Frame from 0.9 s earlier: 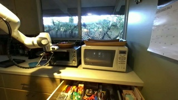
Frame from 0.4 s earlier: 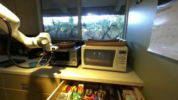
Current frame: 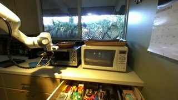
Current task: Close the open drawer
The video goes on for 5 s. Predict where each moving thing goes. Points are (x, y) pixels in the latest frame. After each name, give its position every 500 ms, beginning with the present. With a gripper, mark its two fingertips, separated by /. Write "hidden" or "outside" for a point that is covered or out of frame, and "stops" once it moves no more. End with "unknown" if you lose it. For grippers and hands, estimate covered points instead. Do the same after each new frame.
gripper: (56, 66)/(52, 65) (64, 69)/(61, 66) (71, 79)/(70, 73) (74, 96)/(75, 87) outside/(76, 94) outside/(80, 94) outside outside outside outside outside

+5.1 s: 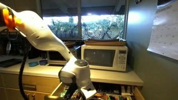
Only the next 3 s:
gripper: outside (86, 91)/(86, 91) (85, 91)/(85, 90) outside outside (81, 95)/(76, 88) (64, 91)/(58, 85)

